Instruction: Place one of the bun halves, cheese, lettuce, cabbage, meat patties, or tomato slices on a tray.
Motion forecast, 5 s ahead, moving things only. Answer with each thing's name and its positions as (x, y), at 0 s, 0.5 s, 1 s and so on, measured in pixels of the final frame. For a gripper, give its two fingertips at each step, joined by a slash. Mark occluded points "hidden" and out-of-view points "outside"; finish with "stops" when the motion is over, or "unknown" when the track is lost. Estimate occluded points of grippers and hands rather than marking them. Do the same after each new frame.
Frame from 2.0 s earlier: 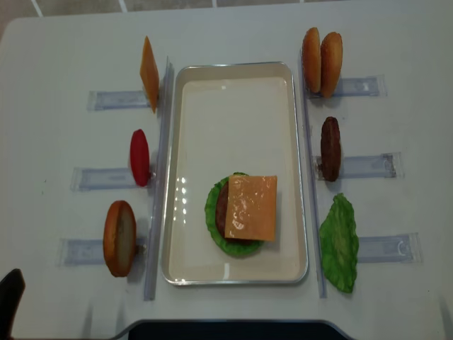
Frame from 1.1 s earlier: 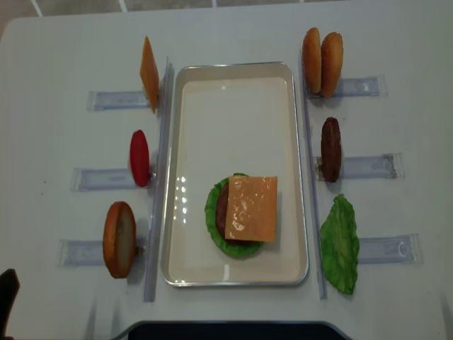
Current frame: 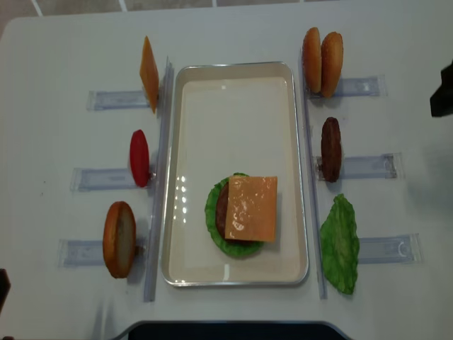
right gripper: (431, 106)/(434, 110) outside outside outside outside (287, 14)/(326, 15) (290, 18)/(330, 17) (292, 28)/(331, 26) (291, 40)/(328, 38) (289, 47)/(326, 45) (289, 53)/(324, 50)

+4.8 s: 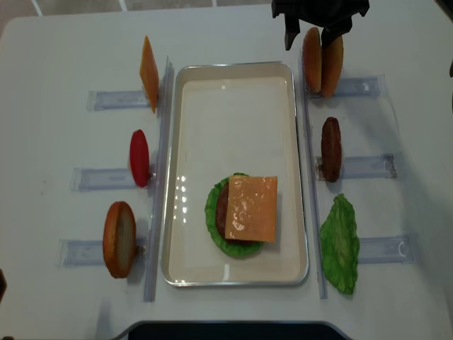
sesame top bun half: (312, 60) (312, 60) (312, 59) (309, 47) (305, 42) (310, 49) (310, 81) (280, 130) (246, 162) (228, 179) (224, 190)
right gripper: (287, 50)/(324, 47) (291, 57)/(324, 52) (302, 55)/(321, 50) (301, 41)/(318, 39) (297, 34)/(315, 32) (302, 35)/(323, 34) (303, 66)/(328, 67) (276, 117)/(301, 121) (243, 150)/(266, 154) (225, 166)/(247, 170) (221, 177)/(243, 180)

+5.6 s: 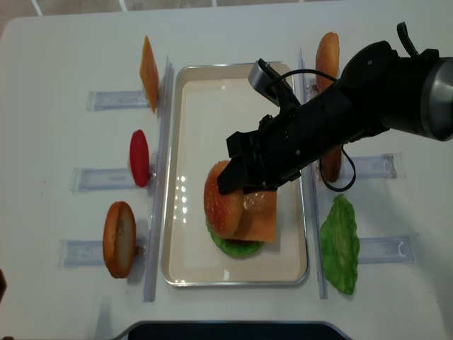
sesame top bun half: (224, 199) (226, 198) (226, 199) (226, 199) (227, 200) (228, 200) (229, 200) (231, 200) (234, 201) stops
right gripper: (221, 186)/(243, 189) (222, 186)/(244, 188) (223, 186)/(245, 188) (223, 187)/(245, 189) (224, 188)/(246, 190) (223, 187)/(248, 189) (223, 186)/(251, 189) (228, 183)/(257, 185) (236, 179)/(265, 180) (244, 171)/(275, 170) (261, 130)/(295, 127)

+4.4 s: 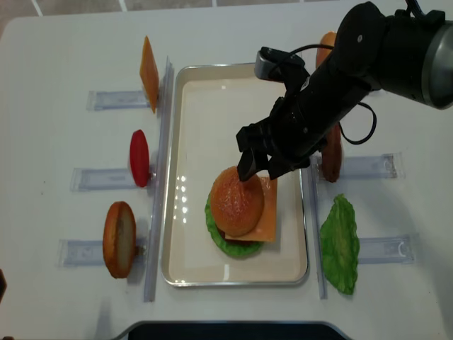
right gripper: (242, 176)/(273, 175) (259, 135)/(293, 132) (277, 94)/(313, 89) (356, 64)/(393, 66) (399, 50)/(437, 55) (408, 50)/(447, 55) outside outside outside outside outside

